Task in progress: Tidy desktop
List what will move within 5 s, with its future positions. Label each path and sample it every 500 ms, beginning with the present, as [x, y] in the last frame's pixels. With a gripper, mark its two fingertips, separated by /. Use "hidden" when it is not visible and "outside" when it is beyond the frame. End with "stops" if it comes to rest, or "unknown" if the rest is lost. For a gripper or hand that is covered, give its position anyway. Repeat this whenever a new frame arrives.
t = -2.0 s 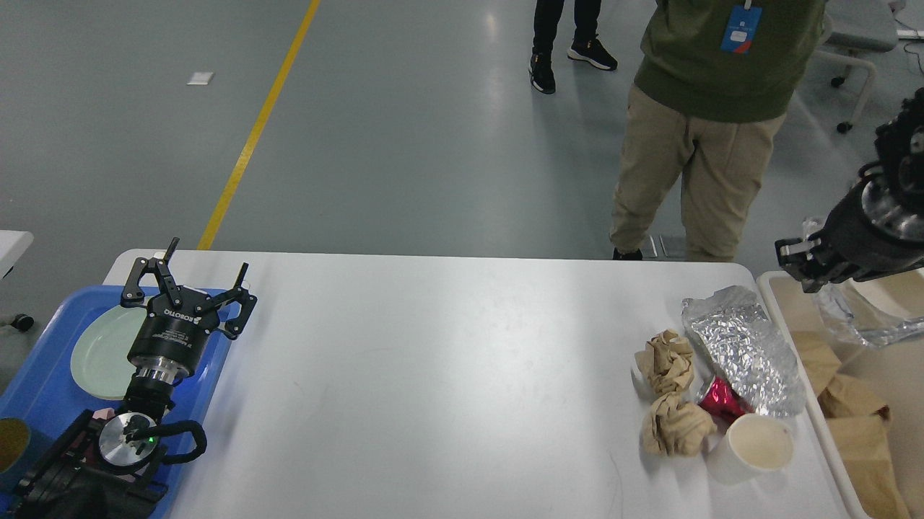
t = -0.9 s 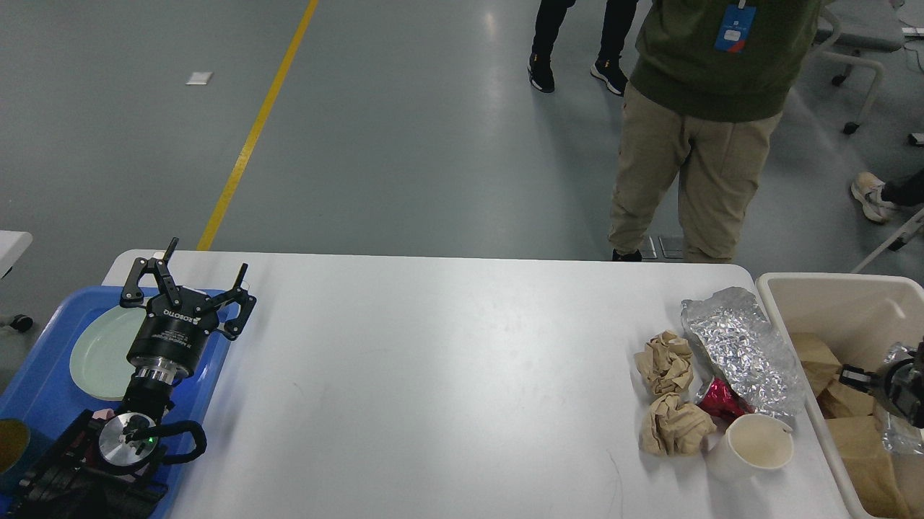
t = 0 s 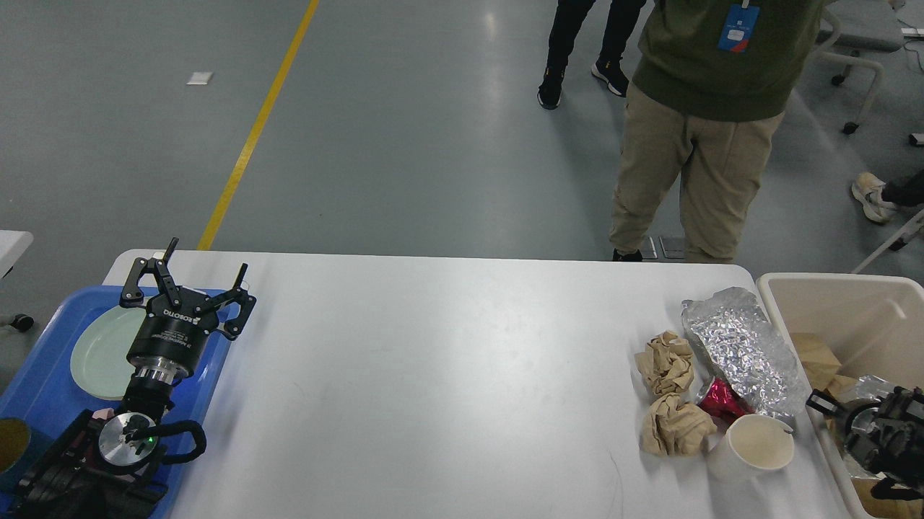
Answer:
robot's right gripper: [813, 400]/[871, 431] [821, 388]/[880, 419] [851, 368]/[915, 399] [799, 270]/[874, 289] [719, 290]/[811, 296] [701, 330]/[796, 336] [704, 281]/[789, 296] [797, 310]/[864, 344] [778, 355]/[831, 394] [753, 383]/[797, 421] [767, 406]/[774, 413]

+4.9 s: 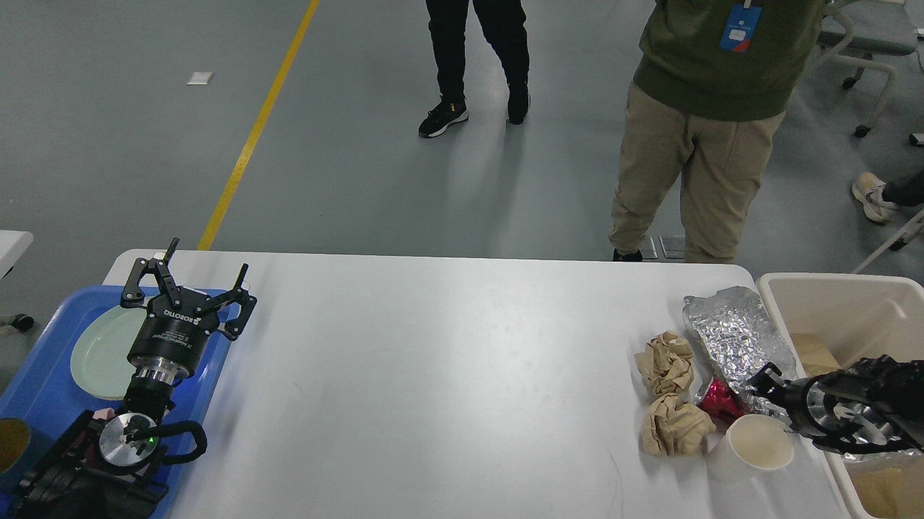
crumpled silver foil sheet: [742, 350] [756, 353] [750, 353] [776, 295] [841, 303] [877, 345] [900, 389] [872, 412] [869, 436] stops
robot's right gripper: [759, 399]/[778, 417] [778, 416]/[778, 416] [782, 420]/[782, 420] [801, 350]/[801, 350] [911, 364]/[911, 364] outside outside outside [909, 455]/outside [896, 403]/outside [815, 334]/[901, 351]

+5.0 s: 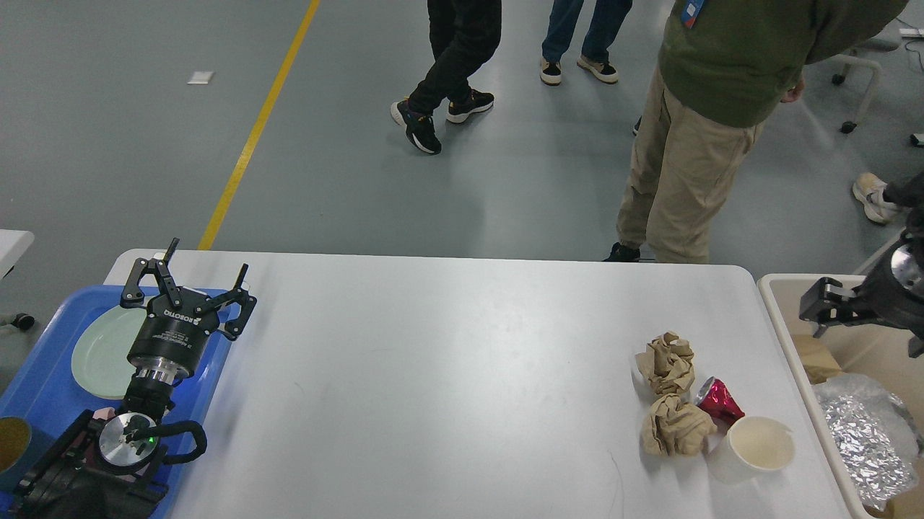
crumpled brown paper ball: [677, 427] [677, 427] [677, 427] [677, 427] [677, 427] [677, 427] [672, 425] [665, 428] [663, 432] stops
robot's right gripper: [817, 334]/[903, 351] [713, 351]/[805, 359] [680, 327]/[766, 337] [672, 330]/[757, 340] [643, 390]/[711, 405] [653, 395]/[714, 420] [639, 404]/[698, 429] [636, 409]/[694, 432] [637, 422]/[664, 433] [649, 436]/[649, 436] [644, 436]/[644, 436]

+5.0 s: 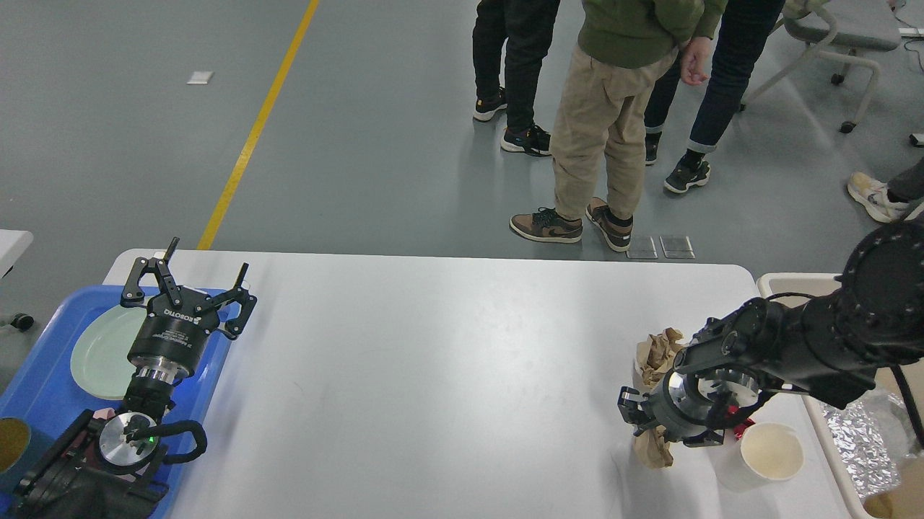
crumpled silver foil sheet: [866, 437] [866, 437] [866, 437] [866, 437] [864, 433] [862, 432] [861, 432] [861, 429] [859, 416] [858, 408] [858, 408]
crumpled brown paper ball: [657, 437] [726, 379] [791, 355] [869, 331] hidden hidden [889, 418] [883, 418] [876, 401] [875, 386] [875, 386]
robot's right gripper: [645, 436]/[645, 436] [704, 381]/[704, 381] [713, 340]/[713, 340] [852, 319]/[852, 319] outside [881, 414]/[881, 414] [856, 406]/[910, 450] [864, 407]/[920, 451] [881, 391]/outside [842, 331]/[918, 354] [714, 283]/[798, 294]

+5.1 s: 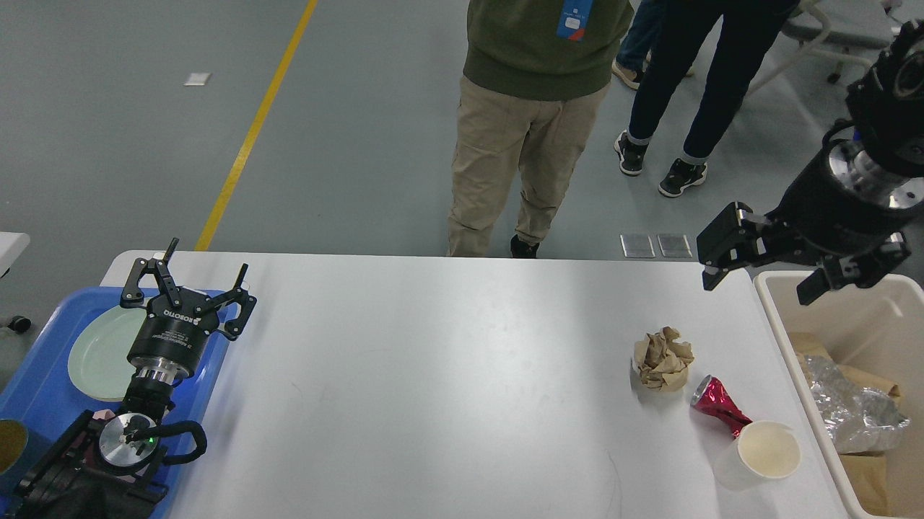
crumpled brown paper ball: [666, 360] [666, 360] [666, 360] [662, 365] [655, 372] [648, 385] [640, 379] [706, 350] [793, 352] [849, 344] [913, 397]
robot's right gripper: [702, 293]/[789, 304] [661, 308]/[746, 316] [627, 304]/[701, 313] [639, 326]/[695, 338] [634, 341]/[688, 353] [639, 367]/[652, 370] [633, 366]/[633, 366] [684, 336]/[684, 336] [772, 336]/[772, 336] [846, 317]/[846, 317] outside

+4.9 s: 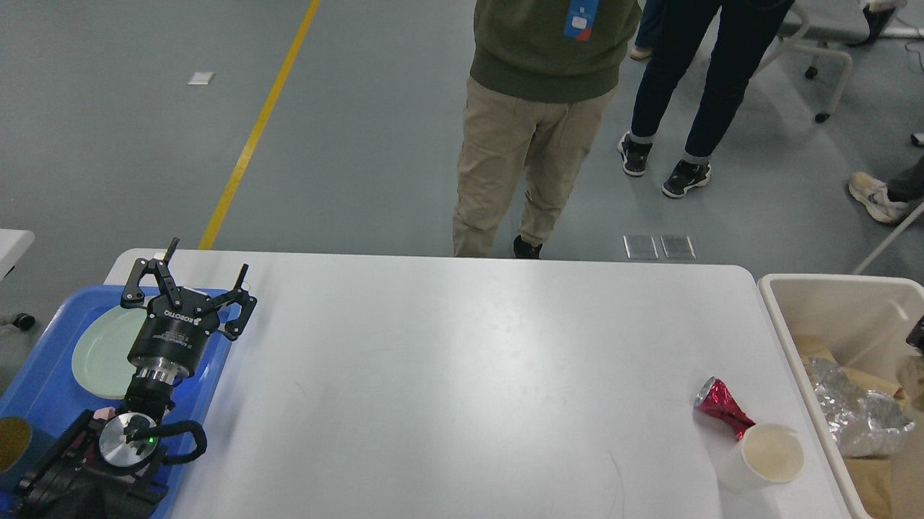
crumpled brown paper ball: [915, 383] [902, 437] [876, 466] [875, 461] hidden hidden hidden hidden hidden hidden hidden
robot's right gripper: outside [902, 424]/[902, 424] [888, 449]/[888, 449] [873, 420]/outside [879, 416]/outside [873, 332]/outside [752, 298]/[843, 309] [703, 336]/[788, 346] [738, 376]/[818, 398] [761, 434]/[831, 466] [766, 452]/[832, 483]

